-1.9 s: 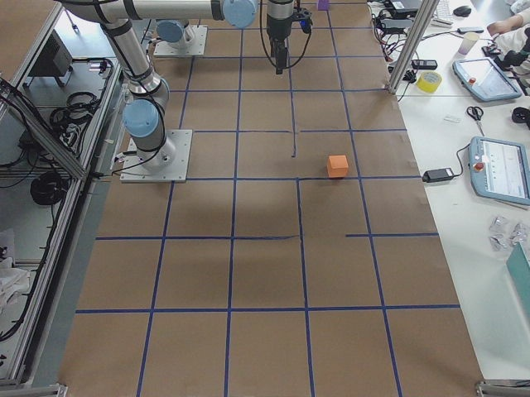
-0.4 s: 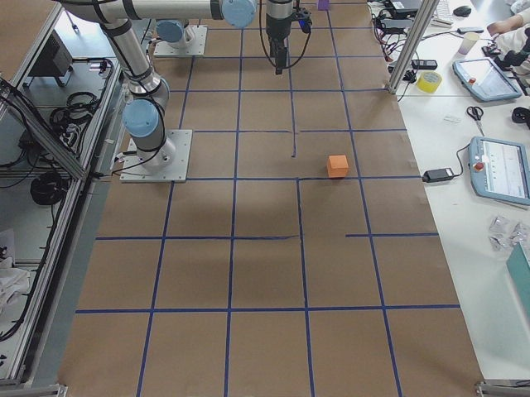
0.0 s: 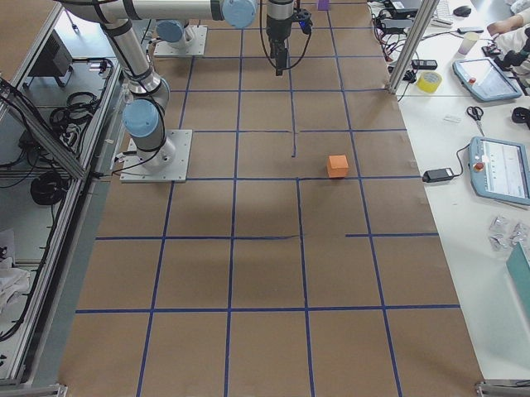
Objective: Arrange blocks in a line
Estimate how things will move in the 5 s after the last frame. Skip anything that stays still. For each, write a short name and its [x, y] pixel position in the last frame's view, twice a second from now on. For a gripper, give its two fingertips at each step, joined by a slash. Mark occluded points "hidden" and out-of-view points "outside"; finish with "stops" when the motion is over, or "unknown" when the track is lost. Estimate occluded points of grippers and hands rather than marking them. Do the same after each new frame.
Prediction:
orange block: [337, 166] [337, 166] [337, 166] [337, 166] [337, 166] [337, 166] [337, 166] [338, 160] [340, 154] [341, 148] [332, 114]
robot's right gripper: [274, 59]/[279, 75] [277, 66]/[281, 81] [292, 94]/[296, 110] [314, 118]/[319, 135] [324, 137]/[330, 155] [333, 147]/[340, 165] [334, 153]/[341, 170] [336, 157]/[342, 174] [339, 162]/[343, 174] [342, 148]/[346, 158] [338, 97]/[341, 107]

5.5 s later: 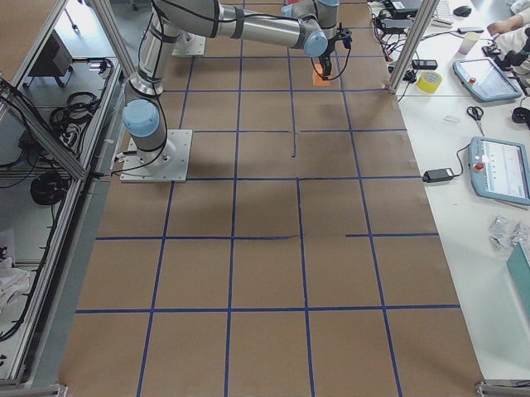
orange block: [321, 75] [316, 77] [311, 78] stops
robot's left gripper: outside outside outside outside outside outside [314, 7]/[315, 17] [328, 35]/[329, 45] [326, 62]/[328, 73] [320, 69]/[320, 81] [316, 72]/[317, 84]
robot's right gripper: [323, 73]/[325, 81] [315, 73]/[316, 80] [313, 76]/[313, 83] [313, 75]/[314, 84] [315, 63]/[316, 76] [312, 45]/[316, 59] [305, 50]/[310, 65] [291, 56]/[297, 74] [280, 57]/[284, 74] [276, 61]/[276, 77] [273, 56]/[274, 73]

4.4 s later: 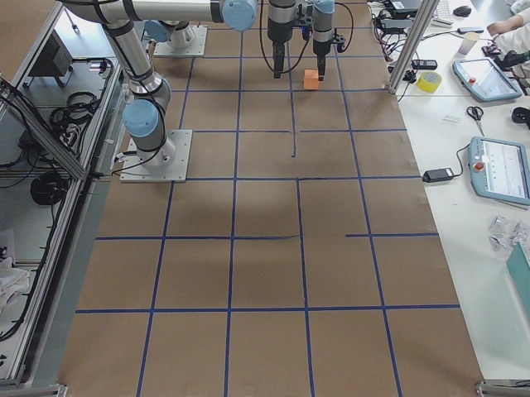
orange block: [311, 79] [311, 79] [311, 79] [317, 60] [325, 36] hidden hidden hidden hidden [311, 1] [310, 2]
robot's left gripper: [321, 69]/[322, 80] [317, 72]/[317, 83] [315, 77]/[315, 85] [319, 70]/[320, 76] [330, 39]/[332, 44] [330, 14]/[331, 19] [322, 1]/[323, 6] outside outside/[313, 0] outside/[314, 4] [313, 2]/[313, 6]

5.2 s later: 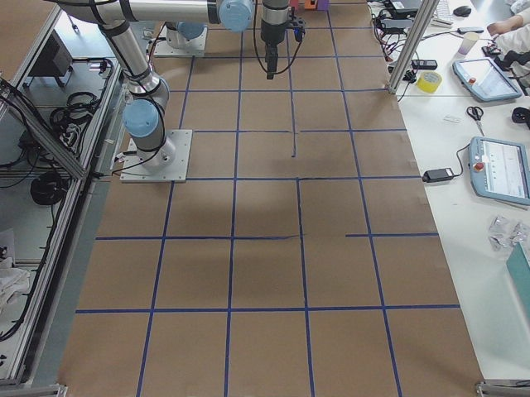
robot's left gripper: [313, 2]/[313, 7] [313, 4]/[313, 9] [313, 5]/[313, 9] [313, 4]/[313, 9] [313, 4]/[313, 9] [314, 4]/[314, 8] [314, 1]/[313, 9] outside/[315, 2] outside outside outside

